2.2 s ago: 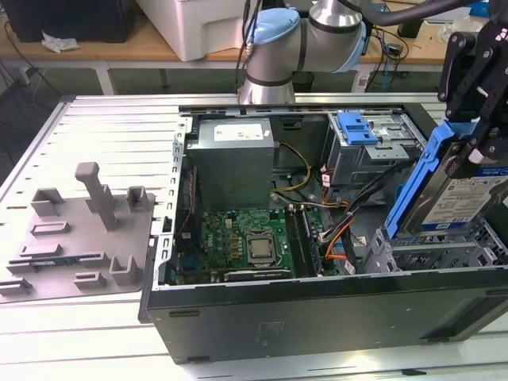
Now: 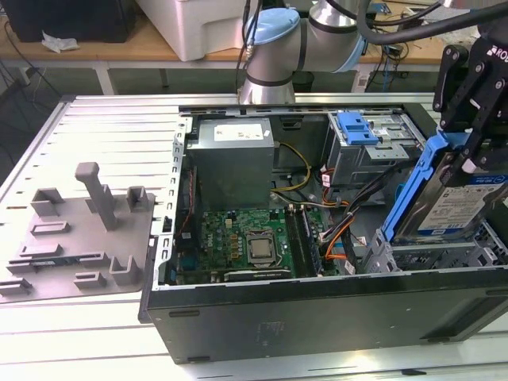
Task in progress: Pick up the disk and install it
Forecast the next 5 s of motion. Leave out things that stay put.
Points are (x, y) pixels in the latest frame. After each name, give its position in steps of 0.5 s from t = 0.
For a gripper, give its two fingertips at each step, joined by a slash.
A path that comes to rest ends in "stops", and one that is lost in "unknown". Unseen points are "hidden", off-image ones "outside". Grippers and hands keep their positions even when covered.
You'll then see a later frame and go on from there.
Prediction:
hard disk in blue caddy: (449, 193) (446, 198) (442, 204) (439, 209) (437, 213) (435, 216) (431, 222) (427, 232) (422, 242) (417, 251) (416, 253)
gripper: (438, 163)/(452, 183) (435, 169)/(448, 188) (431, 176)/(443, 195) (428, 182)/(439, 201) (425, 186)/(436, 205) (423, 189)/(435, 208) (420, 194)/(431, 213) (418, 198)/(428, 217) (417, 199)/(428, 218) (414, 193)/(432, 225) (413, 191)/(433, 227)

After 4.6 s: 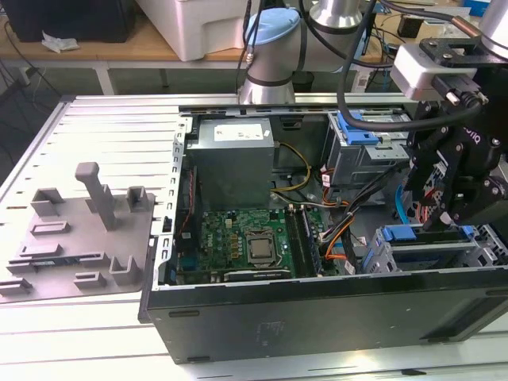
gripper: (413, 191)/(433, 226) (413, 191)/(433, 227) (413, 191)/(433, 227) (413, 191)/(433, 227) (411, 188)/(431, 223) (411, 183)/(432, 214) (425, 186)/(439, 203) (434, 179)/(448, 196) (431, 170)/(444, 185) (433, 165)/(447, 179) (437, 165)/(450, 178)

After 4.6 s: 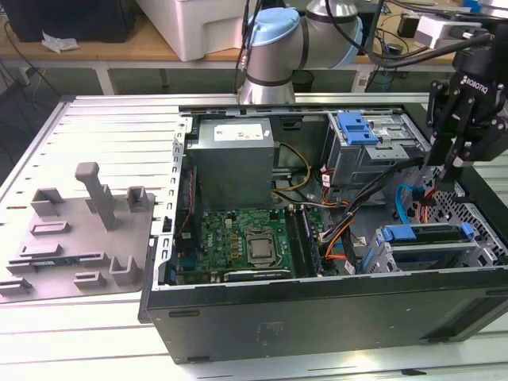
gripper: (435, 165)/(448, 179) (437, 164)/(451, 177) (440, 167)/(453, 179) (438, 170)/(450, 181) (438, 171)/(450, 181) (443, 175)/(457, 185) (440, 173)/(453, 182) (437, 174)/(449, 183) (436, 174)/(447, 183) (437, 174)/(447, 183) (440, 177)/(450, 185)

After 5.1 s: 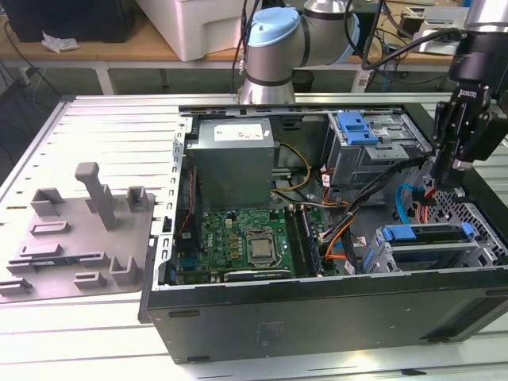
gripper: (440, 177)/(450, 185) (440, 179)/(450, 186) (440, 180)/(450, 188) (440, 181)/(450, 188) (441, 181)/(451, 188) (445, 186)/(447, 188) (445, 187)/(447, 188) (441, 186)/(443, 187) (435, 185)/(437, 187) (431, 185)/(432, 186) (430, 185)/(432, 187)

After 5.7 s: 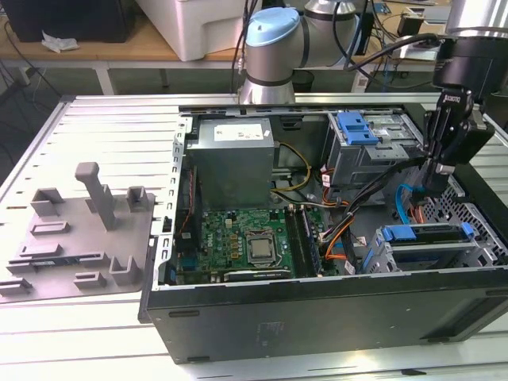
black power connector with colored wires: (426, 199) (427, 201) (427, 202) (428, 204) (429, 205) (430, 206) (430, 206) stops
gripper: (433, 188)/(435, 189) (434, 191)/(436, 192) (436, 194)/(438, 196) (438, 197)/(440, 199) (439, 198)/(441, 201) (440, 200)/(442, 202) (442, 201)/(445, 203) (439, 204)/(441, 206) stops

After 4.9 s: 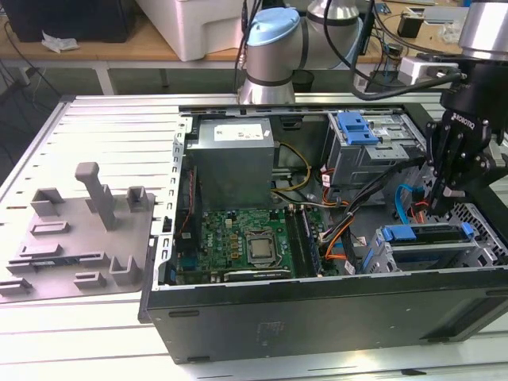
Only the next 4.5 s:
gripper: (438, 206)/(441, 208) (440, 208)/(443, 211) (442, 209)/(444, 212) (443, 211)/(446, 214) (444, 214)/(447, 217) stops

